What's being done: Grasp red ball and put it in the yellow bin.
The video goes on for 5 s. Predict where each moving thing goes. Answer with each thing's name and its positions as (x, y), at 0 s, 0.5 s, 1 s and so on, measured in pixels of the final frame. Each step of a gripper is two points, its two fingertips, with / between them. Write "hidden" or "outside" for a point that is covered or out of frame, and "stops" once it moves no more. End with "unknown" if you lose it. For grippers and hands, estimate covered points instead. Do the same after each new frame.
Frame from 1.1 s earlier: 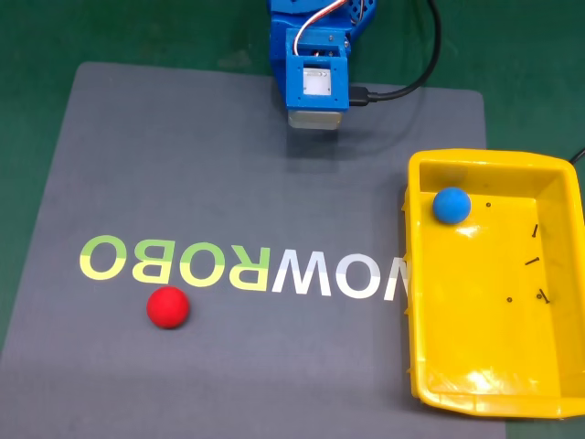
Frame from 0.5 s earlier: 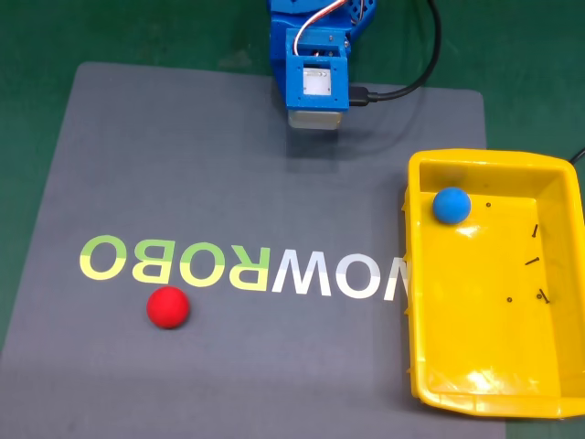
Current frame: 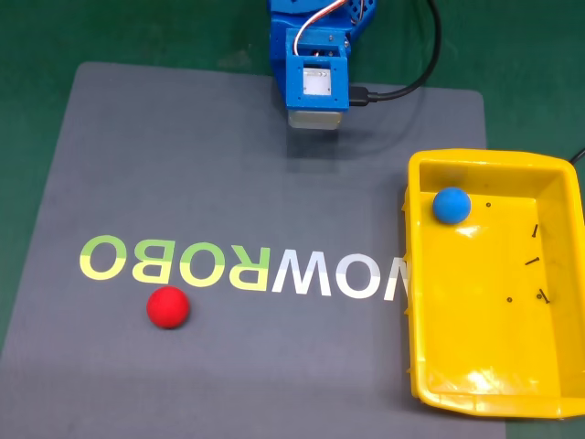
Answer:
red ball: (168, 307) (168, 307) (168, 307) (168, 307) (168, 307) (168, 307) (165, 305) (171, 312) (295, 290) (491, 238) (526, 229)
blue robot gripper: (292, 110)/(302, 110) (292, 110)/(302, 110) (278, 137)/(332, 141) (227, 174)/(297, 186) (168, 216)/(242, 236) (150, 269)/(217, 287) (140, 299)/(193, 313) (148, 312)/(192, 324) (273, 298)/(319, 301) (469, 260)/(516, 249) (508, 247)/(557, 228)

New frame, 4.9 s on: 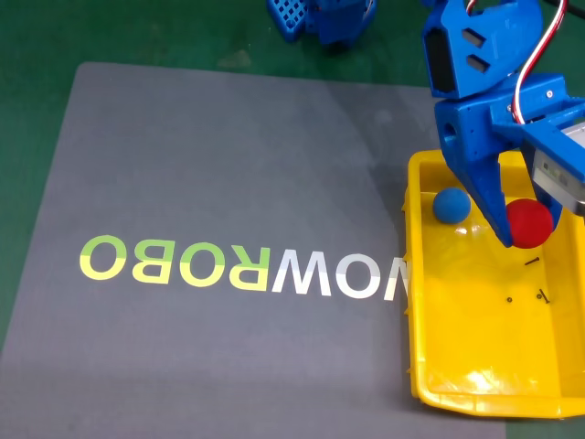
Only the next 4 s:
red ball: (528, 223) (513, 263) (527, 269) (526, 264) stops
blue robot gripper: (508, 247)/(553, 230) (509, 246)/(581, 215) (416, 191)/(474, 178) (298, 156)/(313, 155) (299, 142)/(310, 139) (303, 132)/(313, 130) (305, 126)/(314, 125) stops

